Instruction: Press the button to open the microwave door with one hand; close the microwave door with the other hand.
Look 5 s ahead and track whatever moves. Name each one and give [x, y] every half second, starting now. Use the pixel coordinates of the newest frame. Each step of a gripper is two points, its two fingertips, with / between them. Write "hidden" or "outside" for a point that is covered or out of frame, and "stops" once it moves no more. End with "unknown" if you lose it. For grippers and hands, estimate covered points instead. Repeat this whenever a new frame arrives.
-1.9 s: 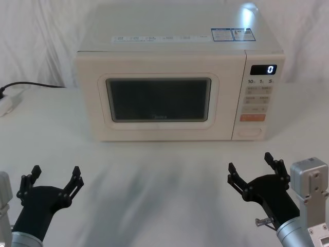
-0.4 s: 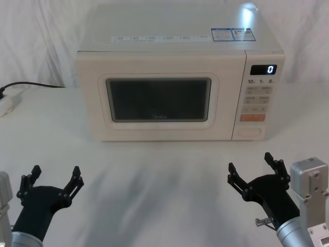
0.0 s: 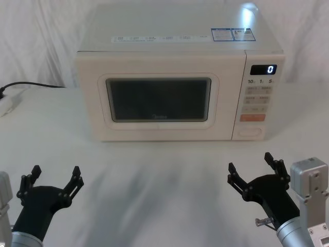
right gripper: [231, 164]/[267, 153] [231, 164]/[267, 153] [235, 161]/[262, 154] [243, 160]/[257, 156] [251, 158]/[256, 157] [256, 149]/[261, 148] [261, 143]/[266, 143] [255, 142]/[259, 141] [248, 140]/[253, 139] [245, 140]/[249, 139] [243, 140]/[247, 138]

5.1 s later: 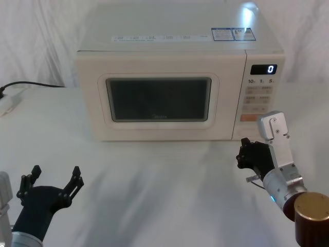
cream microwave door: [161, 96] [161, 96] [161, 96] [161, 96] [161, 96] [161, 96] [161, 96] [162, 96] [162, 95] [161, 104] [148, 126]
right gripper: [243, 139]/[247, 138] [243, 138]/[247, 137] [243, 137]/[248, 136] [245, 135]/[249, 134] [247, 133]/[251, 132] [248, 131]/[252, 130] [249, 130]/[253, 129] [252, 128]/[256, 127] [254, 128]/[258, 127] [252, 127]/[256, 126] [250, 126]/[254, 125]

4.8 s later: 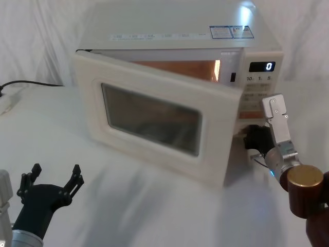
cream microwave door: [158, 117] [132, 140] [118, 147] [115, 149] stops
left gripper: [38, 165]/[77, 166] [38, 164]/[77, 165] [38, 164]/[77, 165] [38, 165]/[77, 166] [38, 166]/[77, 167] [38, 166]/[77, 167] [38, 166]/[77, 167] [38, 166]/[77, 167] [38, 164]/[77, 166] [40, 160]/[77, 164] [45, 157]/[73, 161]
right gripper: [250, 126]/[254, 125] [250, 126]/[254, 125] [247, 129]/[251, 128] [240, 135]/[245, 134] [234, 143]/[240, 140] [231, 153]/[248, 143] [242, 161]/[273, 146] [244, 161]/[276, 147] stops

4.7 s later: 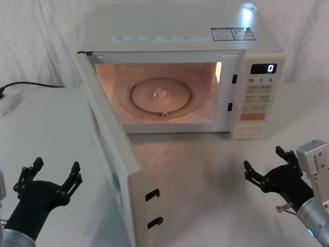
cream microwave door: [115, 149] [115, 149] [115, 149] [116, 149] [117, 148] [118, 148] [133, 140] [147, 130] [155, 123] [160, 116] [161, 112]
left gripper: [40, 158]/[77, 163] [49, 157]/[71, 160] [57, 155]/[66, 157] [70, 146]/[76, 149] [85, 136]/[90, 140] [99, 127]/[105, 130] [119, 114]/[124, 118] [136, 104]/[141, 107] [149, 96]/[153, 99] [157, 90]/[162, 92] [159, 85]/[164, 88]

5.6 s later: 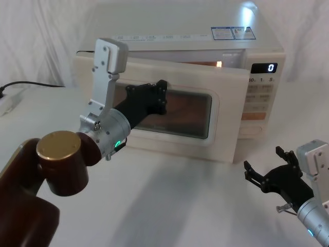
cream microwave door: [162, 106] [162, 103] [162, 100] [163, 97] stops
left gripper: [161, 80]/[166, 82] [160, 77]/[164, 79] [159, 74]/[163, 75] [160, 70]/[164, 72] [161, 69]/[166, 70] [161, 68]/[165, 69] [160, 66]/[165, 68] [161, 67]/[166, 69] [162, 68]/[170, 71] [130, 79]/[153, 94] [77, 109]/[115, 119]

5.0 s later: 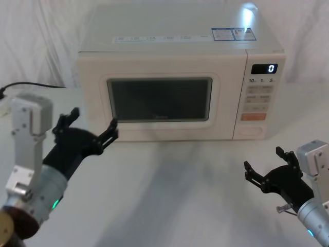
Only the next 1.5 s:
left gripper: [77, 109]/[115, 119] [65, 119]/[105, 128] [54, 130]/[94, 137] [44, 139]/[85, 145]

